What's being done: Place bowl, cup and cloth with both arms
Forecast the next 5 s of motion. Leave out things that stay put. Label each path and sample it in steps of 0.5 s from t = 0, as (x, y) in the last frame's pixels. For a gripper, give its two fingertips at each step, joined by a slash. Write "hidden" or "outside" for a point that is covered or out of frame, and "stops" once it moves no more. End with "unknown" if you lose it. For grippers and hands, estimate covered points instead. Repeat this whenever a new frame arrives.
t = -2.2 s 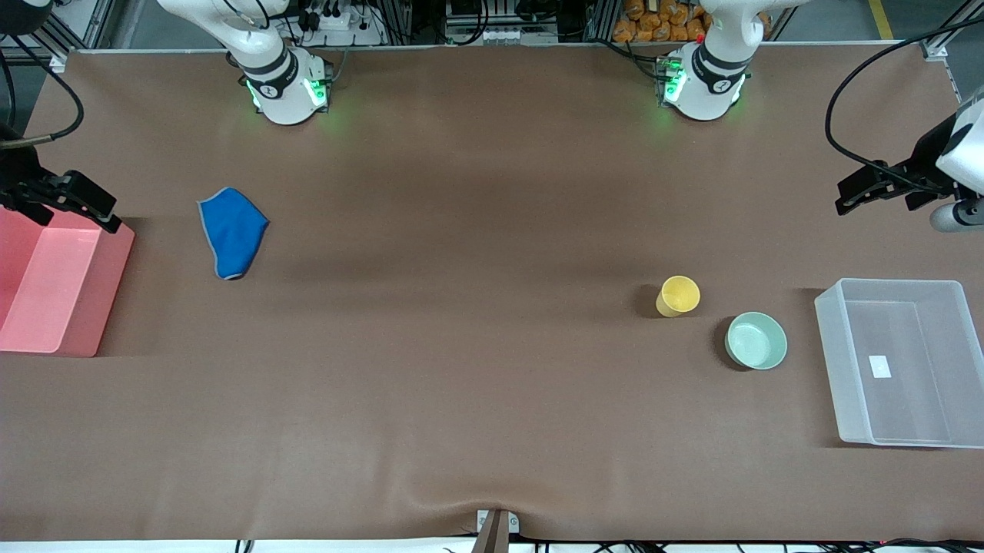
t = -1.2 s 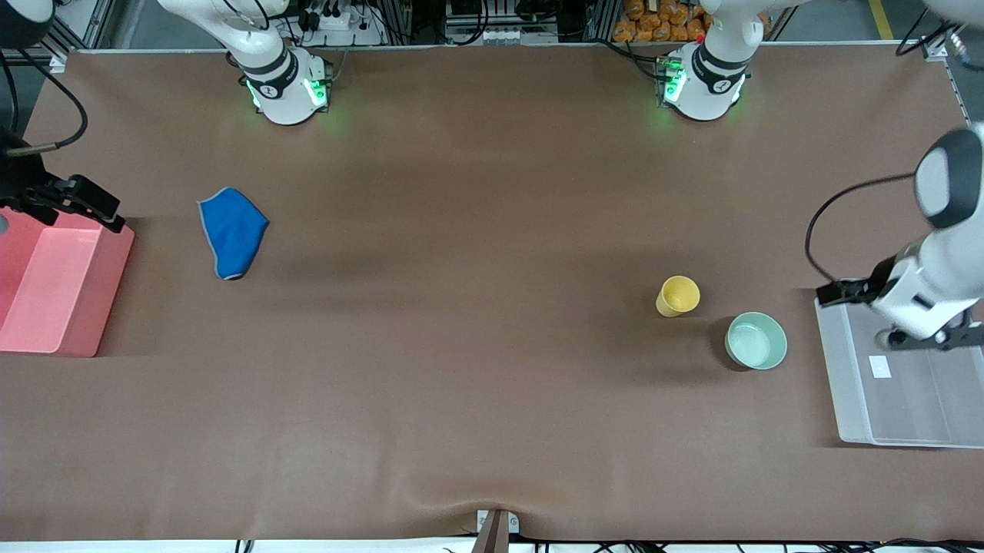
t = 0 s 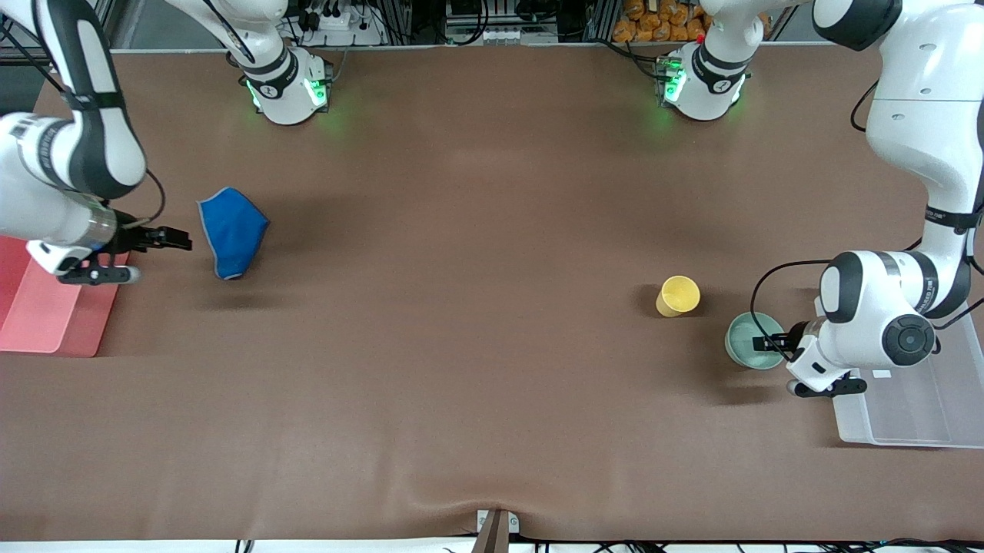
blue cloth: (232, 232) (232, 232) (232, 232) (232, 232) (223, 234) (171, 238) (38, 246) (31, 283) (51, 292) stops
mint green bowl: (756, 341) (751, 347) (813, 353) (906, 330) (911, 314) (879, 315) (872, 316) stops
robot's left gripper: (758, 343)/(790, 340) (770, 346)/(772, 346) (837, 357)/(838, 357) (938, 335)/(940, 336) (934, 318)/(936, 319) (899, 319)/(900, 319) (885, 318)/(901, 321) (892, 327)/(935, 338) (798, 319)/(838, 322) (710, 316)/(748, 311) (686, 301)/(722, 299)
robot's right gripper: (145, 247)/(186, 245) (186, 240)/(223, 238) (206, 240)/(242, 237) (218, 238)/(245, 235) (229, 241)/(233, 241) (172, 244)/(175, 243) (33, 251)/(38, 249) (22, 290)/(26, 288) (42, 300)/(60, 293) (7, 304)/(50, 286) (53, 285)/(98, 274)

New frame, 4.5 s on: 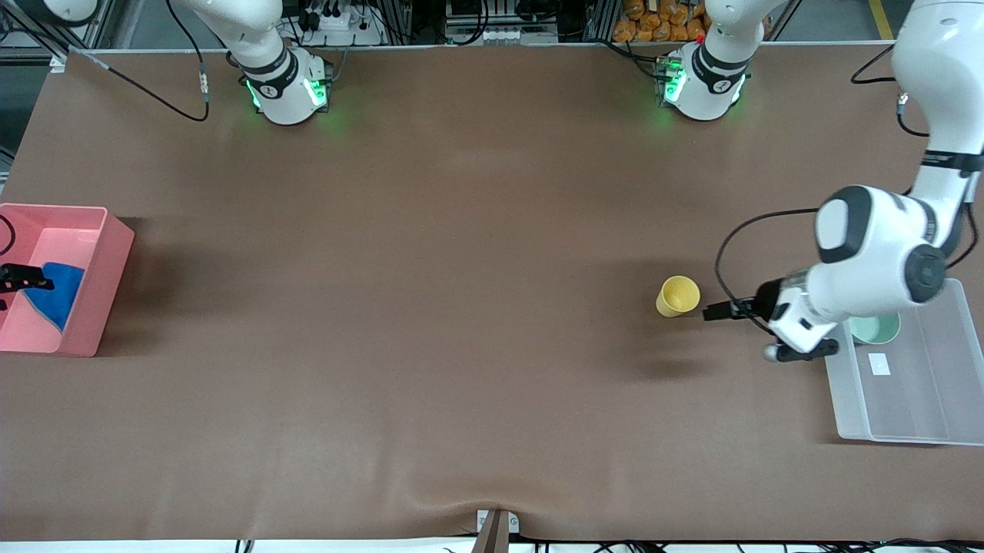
yellow cup: (678, 296) (679, 299) (679, 301) (742, 318) (854, 337) (941, 358) (938, 377) (919, 378) (899, 379) stops
robot's left gripper: (706, 315)/(743, 310) (686, 301)/(720, 298) (698, 300)/(704, 300) (738, 317)/(739, 317) (907, 338)/(908, 338) outside (976, 381)/(977, 382) (957, 378)/(958, 379) (925, 379)/(928, 380) (924, 368)/(966, 386) (922, 325)/outside
robot's right gripper: (7, 302)/(51, 283) (62, 285)/(106, 274) (153, 263)/(200, 263) (127, 241)/(178, 246) (85, 214)/(139, 220) (64, 218)/(122, 222) (58, 230)/(117, 234) stops

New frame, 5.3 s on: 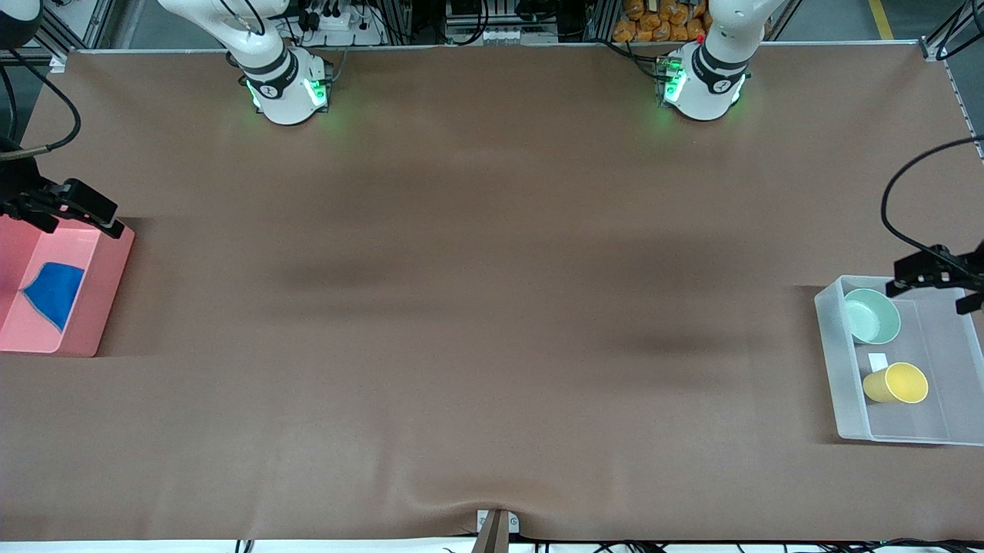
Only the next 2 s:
robot's left gripper: (890, 291)/(954, 306) (857, 267)/(925, 280) (833, 244)/(900, 252) (830, 219)/(897, 225) (836, 210)/(905, 215)

